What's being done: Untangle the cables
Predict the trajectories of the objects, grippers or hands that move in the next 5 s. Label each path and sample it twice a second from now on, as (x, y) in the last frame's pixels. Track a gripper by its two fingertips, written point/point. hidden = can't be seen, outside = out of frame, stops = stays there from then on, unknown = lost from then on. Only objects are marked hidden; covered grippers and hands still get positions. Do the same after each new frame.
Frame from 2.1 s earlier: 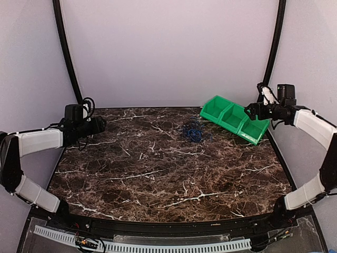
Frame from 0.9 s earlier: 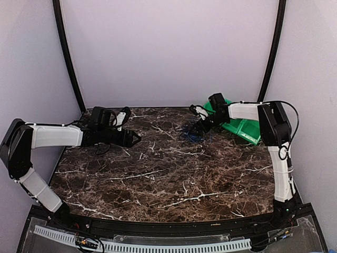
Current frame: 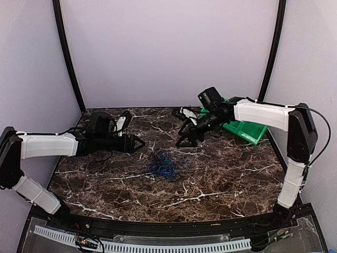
tangled blue cables: (164, 168) (164, 168) (164, 168) (164, 168) (164, 168) (164, 168) (164, 169) (161, 168) (156, 167) stops
thin black cable: (161, 162) (161, 162) (161, 162) (161, 162) (160, 162) (159, 160) (157, 159) (147, 147) (129, 124) (135, 144) (138, 149)
robot's left gripper: (135, 143)/(144, 144) (142, 150)/(150, 151) (147, 155)/(152, 156) (149, 156)/(152, 157) (151, 152)/(152, 152) (150, 143)/(150, 143) (146, 142)/(146, 142) (124, 109)/(124, 109) (91, 67)/(91, 67) (111, 108)/(111, 108) (115, 116)/(115, 116)
robot's right gripper: (177, 146)/(179, 135) (179, 156)/(181, 146) (178, 158)/(179, 148) (178, 159)/(179, 149) (174, 155)/(176, 146) (157, 151)/(160, 141) (153, 157)/(154, 155) (153, 164)/(154, 161) (151, 164)/(153, 162) (154, 160)/(156, 151) (138, 150)/(143, 140)

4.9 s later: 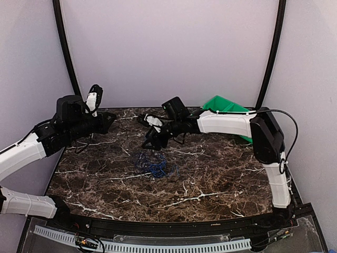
tangled blue cables: (154, 167) (154, 167) (155, 166) (155, 165) (155, 165) (156, 166) (157, 167) (159, 167) (162, 166) (169, 168) (170, 168)
thin black cable: (138, 149) (137, 149) (138, 148) (138, 148) (138, 148) (138, 149) (136, 138) (129, 113) (119, 80) (119, 91) (110, 140)
robot's left gripper: (115, 116)/(115, 116) (108, 112)/(108, 112) (109, 112)/(109, 112) (110, 111)/(110, 111) (111, 112)/(111, 112) (112, 113)/(113, 113) (113, 110)/(113, 110) (109, 65)/(109, 65) (94, 3)/(94, 3) (104, 52)/(104, 52) (102, 116)/(102, 116)
robot's right gripper: (143, 148)/(147, 138) (149, 160)/(153, 148) (164, 162)/(165, 150) (183, 179)/(182, 166) (189, 175)/(188, 162) (153, 149)/(156, 133) (139, 158)/(143, 145) (147, 160)/(148, 158) (148, 162)/(151, 156) (158, 160)/(161, 152) (159, 162)/(161, 152)

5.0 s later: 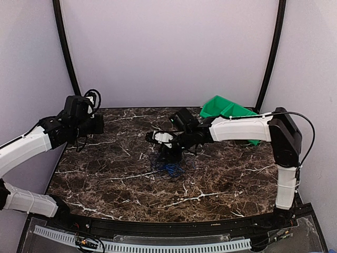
thin black cable: (110, 144) (111, 146) (120, 148) (124, 153) (125, 152) (117, 139) (106, 103) (106, 84) (111, 115) (114, 134) (116, 145)
robot's left gripper: (101, 121)/(101, 121) (94, 126)/(107, 124) (116, 134)/(127, 134) (120, 139)/(135, 148) (129, 137)/(140, 145) (134, 134)/(134, 134) (103, 81)/(104, 81) (91, 46)/(91, 46) (103, 75)/(104, 75) (111, 124)/(112, 125) (112, 136)/(112, 136)
robot's right gripper: (159, 161)/(160, 151) (161, 160)/(164, 150) (161, 161)/(163, 152) (160, 162)/(162, 153) (159, 164)/(161, 155) (160, 167)/(162, 157) (160, 170)/(163, 161) (160, 170)/(162, 161) (157, 160)/(158, 149) (156, 154)/(157, 143) (131, 152)/(133, 139)

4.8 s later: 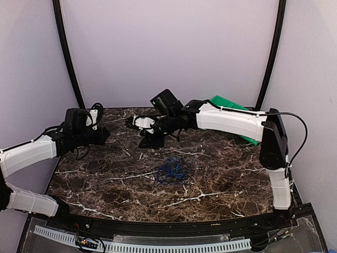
thin black cable: (115, 145) (117, 145) (117, 144) (115, 142) (117, 144) (119, 148) (121, 151) (123, 150) (123, 149) (134, 133) (152, 110)
robot's left gripper: (110, 133)/(110, 133) (116, 133)/(117, 133) (109, 127)/(110, 127) (107, 126)/(108, 126) (112, 128)/(112, 128) (118, 141)/(119, 141) (121, 147)/(121, 147) (121, 145)/(121, 145) (121, 139)/(121, 139) (119, 135)/(121, 135) (110, 136)/(118, 137)
robot's right gripper: (140, 148)/(141, 136) (121, 150)/(124, 139) (153, 167)/(154, 156) (181, 166)/(180, 151) (185, 161)/(179, 146) (176, 132)/(182, 111) (166, 88)/(179, 65) (162, 117)/(168, 96) (132, 148)/(135, 131) (127, 132)/(127, 131) (149, 90)/(149, 89)

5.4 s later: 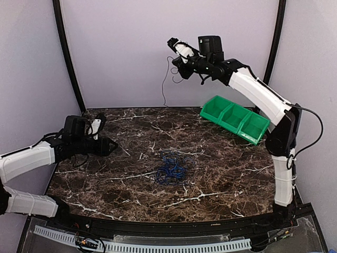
thin black cable: (168, 90) (195, 79) (218, 77) (225, 85) (222, 86) (219, 86) (214, 87) (214, 95) (217, 102) (214, 99) (213, 103)
robot's left gripper: (109, 144)/(117, 145) (109, 145)/(118, 147) (110, 146)/(118, 148) (110, 147)/(119, 149) (111, 149)/(119, 151) (112, 150)/(120, 152) (112, 150)/(120, 151) (111, 149)/(120, 151) (112, 150)/(120, 152) stops
robot's right gripper: (174, 62)/(174, 62) (203, 38)/(203, 38) (230, 31)/(230, 31) (231, 50)/(232, 50) (220, 62)/(220, 62) (218, 54)/(219, 53) (216, 48)/(217, 48) (225, 72)/(225, 72) (224, 91)/(225, 91) (220, 84)/(220, 84) (221, 101)/(221, 101)

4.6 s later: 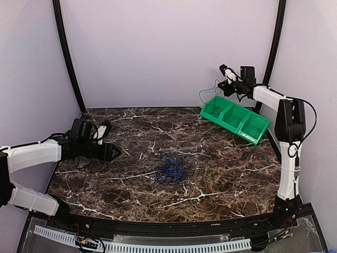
thin black cable: (213, 99) (213, 104) stops
robot's left gripper: (112, 152)/(120, 153) (113, 153)/(121, 154) (113, 153)/(121, 154) (114, 155)/(122, 156) (115, 162)/(123, 163) (115, 163)/(124, 164) (115, 163)/(124, 164) (115, 162)/(124, 163) (116, 165)/(125, 166) stops
robot's right gripper: (219, 86)/(219, 86) (221, 101)/(222, 101) (220, 107)/(227, 103) (211, 99)/(216, 96) (209, 99)/(213, 97) (209, 98)/(211, 98) (211, 99)/(211, 99) (213, 90)/(218, 88) (210, 99)/(215, 97) stops

